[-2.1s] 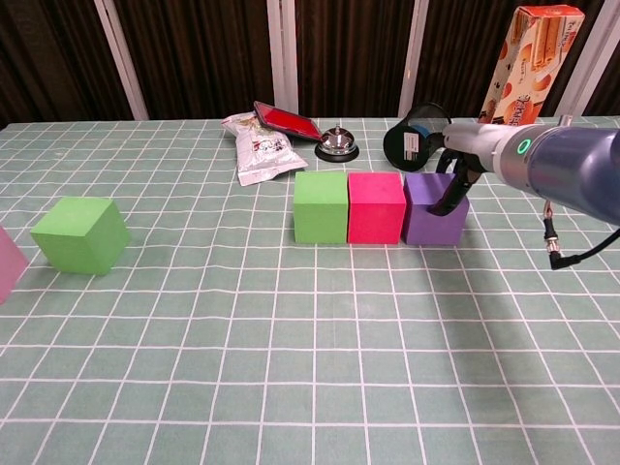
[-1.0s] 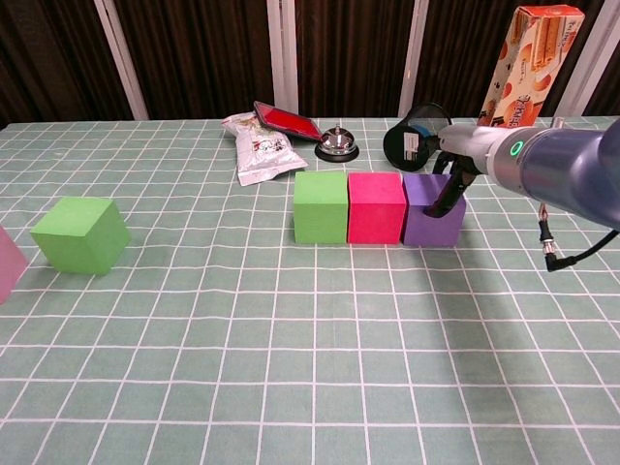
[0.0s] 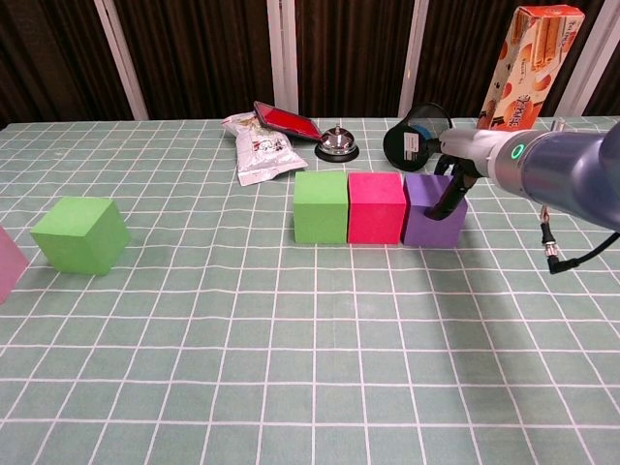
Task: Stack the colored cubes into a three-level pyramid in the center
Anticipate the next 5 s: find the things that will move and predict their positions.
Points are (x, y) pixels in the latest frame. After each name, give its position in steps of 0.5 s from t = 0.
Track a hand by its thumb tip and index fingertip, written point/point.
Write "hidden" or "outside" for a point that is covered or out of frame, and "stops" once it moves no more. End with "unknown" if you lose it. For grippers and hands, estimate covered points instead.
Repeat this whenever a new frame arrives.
right robot hand: (426, 213)/(419, 162) (423, 212)/(414, 159) (422, 212)/(413, 160) (424, 215)/(414, 161) (433, 215)/(422, 158) (451, 213)/(438, 151) (474, 234)/(460, 168) (478, 242)/(465, 176) (490, 248)/(478, 183) (487, 259)/(475, 196) (471, 262)/(461, 199)

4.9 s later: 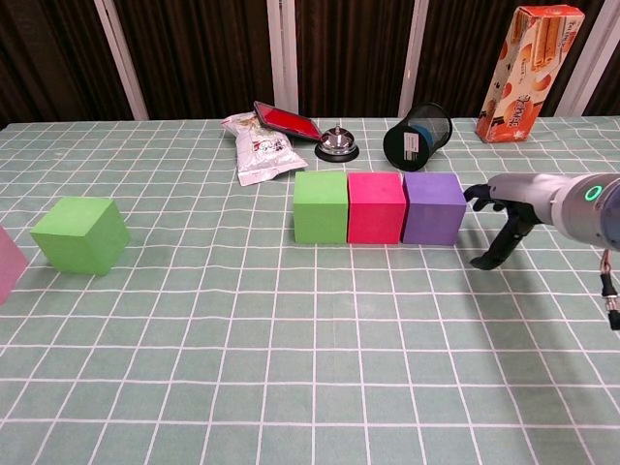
right robot hand: (473, 262)/(463, 200) (462, 264)/(454, 199) (473, 257)/(464, 193) (495, 244)/(484, 178) (571, 206)/(553, 127) outside outside outside outside outside outside

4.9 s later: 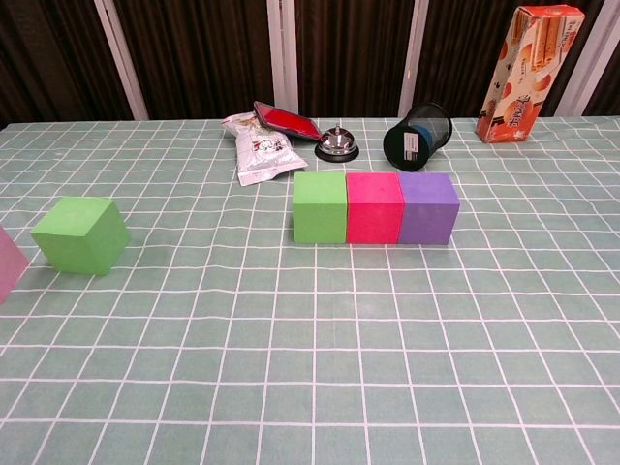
light blue cube: hidden hidden (616, 224) (559, 159) (496, 148) (474, 145) (507, 168) (567, 168) (574, 206) (583, 216) (580, 218)
right robot hand: outside outside outside (570, 161)/(524, 90) (509, 148)/(457, 81) (490, 145)/(436, 75) (525, 172)/(463, 100) (584, 173)/(519, 108) (591, 212)/(525, 152) (606, 213)/(541, 154) (617, 206)/(559, 141)

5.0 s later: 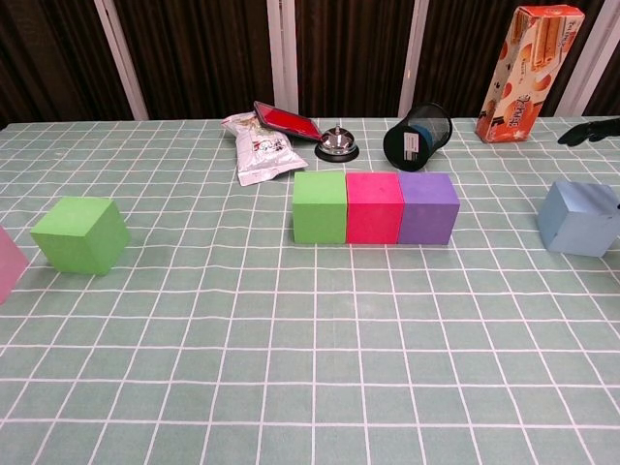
light blue cube: (580, 218) (580, 218) (580, 218) (580, 218) (577, 215) (555, 187) (511, 146) (462, 146) (430, 148) (416, 150) (406, 156)
right robot hand: (617, 206)/(559, 141) (603, 187)/(573, 113) (597, 213)/(576, 143) (590, 222)/(573, 155) (581, 219)/(565, 153) (559, 187)/(536, 116) (515, 144)/(487, 71) (459, 143)/(441, 73) (424, 143)/(414, 77) (409, 145)/(403, 82) (399, 149)/(395, 88)

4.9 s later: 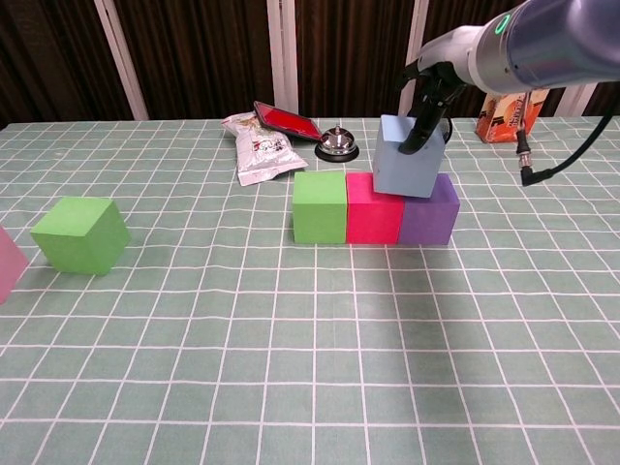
right robot hand: (400, 149)/(397, 88) (394, 148)/(387, 85) (400, 151)/(392, 89) (401, 152)/(392, 90) (402, 155)/(393, 94) (406, 154)/(396, 93) (408, 155)/(398, 93) (410, 157)/(401, 95) (409, 160)/(400, 98) (408, 162)/(398, 101) (408, 162)/(395, 102)

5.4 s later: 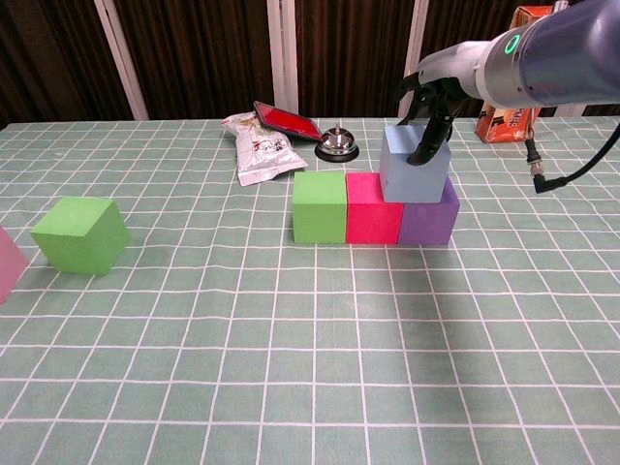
right robot hand: (409, 161)/(395, 99) (419, 136)/(403, 66) (525, 99)/(512, 24) outside outside outside outside outside outside outside outside
left robot hand: outside outside outside outside outside (0, 194)/(41, 116) (7, 212)/(65, 133) (30, 233)/(99, 155) (51, 242)/(121, 168) (57, 247)/(125, 173) (68, 242)/(131, 170)

